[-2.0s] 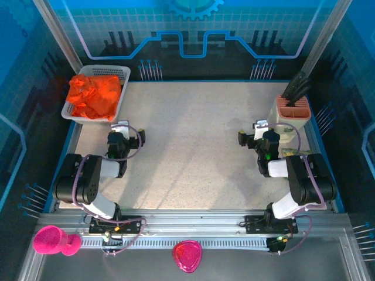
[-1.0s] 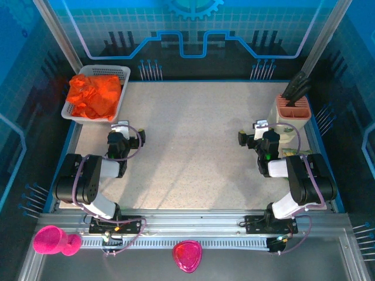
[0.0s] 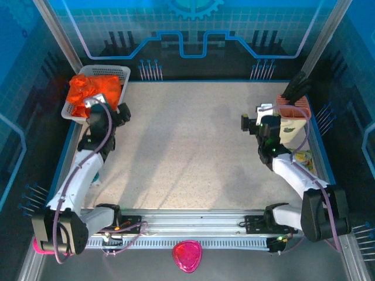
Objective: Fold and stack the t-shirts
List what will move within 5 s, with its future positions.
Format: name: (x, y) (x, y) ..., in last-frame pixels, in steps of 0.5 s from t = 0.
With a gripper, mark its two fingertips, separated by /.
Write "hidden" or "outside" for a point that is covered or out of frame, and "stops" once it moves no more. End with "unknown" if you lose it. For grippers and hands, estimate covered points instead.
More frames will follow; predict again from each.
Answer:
orange t-shirt: (94, 97) (94, 97) (94, 96) (94, 96) (95, 93) (134, 102) (162, 142) (164, 143) (166, 144) (168, 145) (173, 146)
robot's left gripper: (100, 115)/(121, 107) (92, 105)/(106, 97) (99, 104)/(113, 95) (108, 101)/(111, 99) (97, 74)/(97, 74) (138, 79)/(138, 79) (190, 144)/(192, 144) (185, 141)/(206, 147) (137, 161)/(154, 154) (153, 159)/(163, 154) (152, 157)/(153, 157)
robot's right gripper: (247, 116)/(270, 115) (239, 116)/(261, 114) (236, 123)/(257, 120) (236, 126)/(255, 123) (236, 126)/(255, 123) (235, 126)/(255, 123) (235, 127)/(256, 124) (227, 131)/(247, 126) (182, 154)/(196, 140) (177, 148)/(185, 140) (201, 131)/(202, 130)

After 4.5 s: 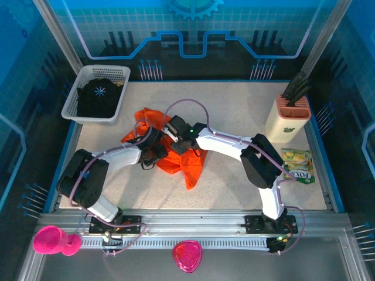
orange t-shirt: (168, 145) (173, 146) (178, 148) (183, 150) (183, 150) (184, 149) (188, 144) (190, 141) stops
robot's left gripper: (153, 159)/(163, 154) (152, 157)/(152, 157) (138, 153)/(138, 153) (124, 154)/(142, 149) (124, 157)/(143, 151) (139, 159)/(139, 159) (141, 152)/(141, 152) (137, 142)/(153, 139) (140, 167)/(159, 163) (157, 174)/(172, 172) (162, 168)/(167, 168)
robot's right gripper: (178, 147)/(184, 140) (202, 130)/(203, 130) (230, 144)/(230, 145) (210, 142)/(226, 139) (195, 140)/(204, 136) (210, 133)/(210, 132) (238, 114)/(238, 114) (234, 115)/(248, 114) (205, 158)/(219, 152) (197, 182)/(208, 175) (210, 177)/(212, 176)

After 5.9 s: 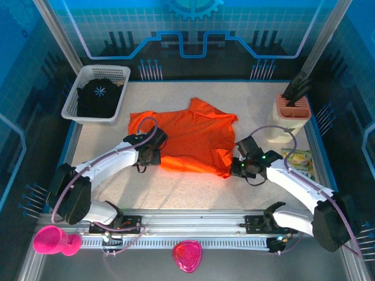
orange t-shirt: (187, 140) (190, 143) (192, 146) (192, 146) (191, 145) (190, 145) (191, 145) (191, 145) (193, 147) (191, 153) (190, 154)
robot's left gripper: (139, 160)/(153, 159) (139, 153)/(157, 153) (129, 163)/(147, 161) (167, 128)/(183, 128) (179, 127)/(194, 128) (173, 124)/(187, 125) (173, 126)/(190, 127) (170, 123)/(189, 124) (183, 138)/(197, 139) (180, 150)/(193, 152) (182, 148)/(195, 150)
robot's right gripper: (233, 171)/(234, 171) (238, 181)/(248, 185) (238, 161)/(251, 163) (237, 162)/(247, 163) (247, 170)/(247, 170) (259, 178)/(259, 179) (244, 161)/(257, 165) (222, 120)/(231, 120) (208, 104)/(216, 102) (201, 111)/(206, 109) (204, 110)/(204, 110)

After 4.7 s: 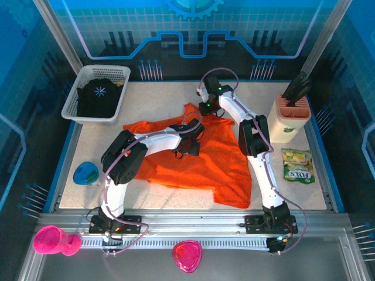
orange t-shirt: (189, 155) (190, 153) (191, 153) (190, 153) (189, 152) (189, 152) (189, 152) (189, 152) (191, 149) (192, 148) (194, 144)
robot's left gripper: (180, 149)/(194, 151) (181, 148)/(195, 150) (181, 148)/(194, 150) (171, 140)/(189, 142) (161, 137)/(173, 135) (165, 137)/(167, 136) (165, 136)/(167, 136) (166, 136)/(167, 136) (166, 135)/(168, 135) (166, 135)/(167, 135) (168, 133)/(170, 133)
robot's right gripper: (202, 113)/(206, 112) (207, 107)/(208, 107) (225, 101)/(233, 101) (202, 110)/(210, 104) (194, 113)/(200, 109) (192, 114)/(199, 108) (192, 110)/(197, 107) (197, 108)/(198, 107) (206, 96)/(208, 95) (213, 90)/(214, 90) (216, 88)/(216, 88)

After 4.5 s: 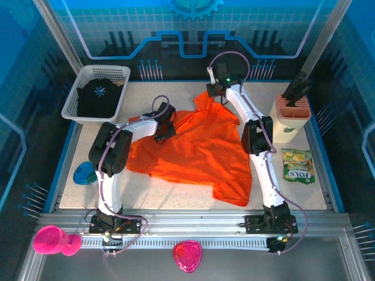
orange t-shirt: (192, 148) (194, 144) (196, 140) (197, 139) (197, 139) (200, 137) (206, 135) (206, 135) (207, 134) stops
robot's left gripper: (166, 135)/(167, 135) (168, 133)/(170, 133) (170, 131)/(171, 131) (169, 134)/(173, 133) (165, 128)/(175, 128) (155, 139)/(166, 138) (139, 158)/(153, 155) (145, 166)/(158, 163) (157, 154)/(161, 153) (165, 136)/(165, 136) (178, 130)/(185, 130)
robot's right gripper: (213, 90)/(214, 90) (216, 88)/(216, 88) (212, 81)/(221, 76) (228, 82)/(237, 80) (230, 114)/(230, 114) (235, 114)/(235, 114) (234, 113)/(239, 113) (217, 125)/(226, 123) (202, 167)/(210, 160) (192, 173)/(200, 164) (195, 167)/(204, 158)

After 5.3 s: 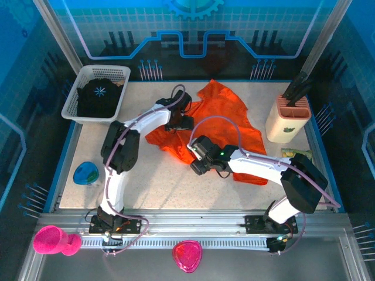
orange t-shirt: (209, 132) (209, 132) (209, 132) (209, 132) (209, 132) (209, 132) (206, 133) (202, 135) (201, 138) stops
robot's left gripper: (173, 128)/(189, 128) (154, 141)/(166, 138) (157, 153)/(165, 147) (161, 151)/(168, 144) (165, 147)/(166, 146) (165, 139)/(165, 139) (158, 153)/(158, 153) (153, 163)/(153, 163) (155, 191)/(163, 187) (147, 162)/(158, 157) (158, 129)/(165, 127)
robot's right gripper: (196, 165)/(205, 157) (198, 161)/(208, 154) (207, 162)/(216, 155) (207, 162)/(217, 156) (207, 163)/(217, 156) (211, 159)/(220, 156) (213, 147)/(213, 147) (213, 145)/(213, 145) (213, 144)/(214, 144) (222, 140)/(226, 140) (240, 152)/(244, 153)

